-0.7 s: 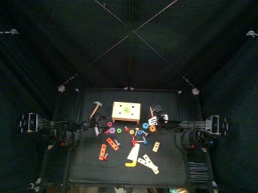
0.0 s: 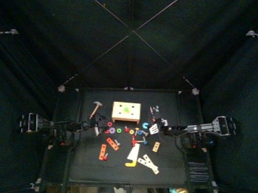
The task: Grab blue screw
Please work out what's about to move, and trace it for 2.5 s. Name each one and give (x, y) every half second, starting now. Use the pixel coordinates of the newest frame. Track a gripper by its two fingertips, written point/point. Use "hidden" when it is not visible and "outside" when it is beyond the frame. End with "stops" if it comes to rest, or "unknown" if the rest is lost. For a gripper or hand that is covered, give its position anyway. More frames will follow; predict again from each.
left gripper: (107, 118)/(108, 128) (107, 118)/(108, 127) (109, 116)/(111, 124) (109, 114)/(111, 123) stops
right gripper: (149, 132)/(147, 125) (149, 138)/(147, 131) (148, 139)/(147, 132) (146, 143)/(147, 132) (144, 146)/(144, 134) (142, 147)/(142, 135)

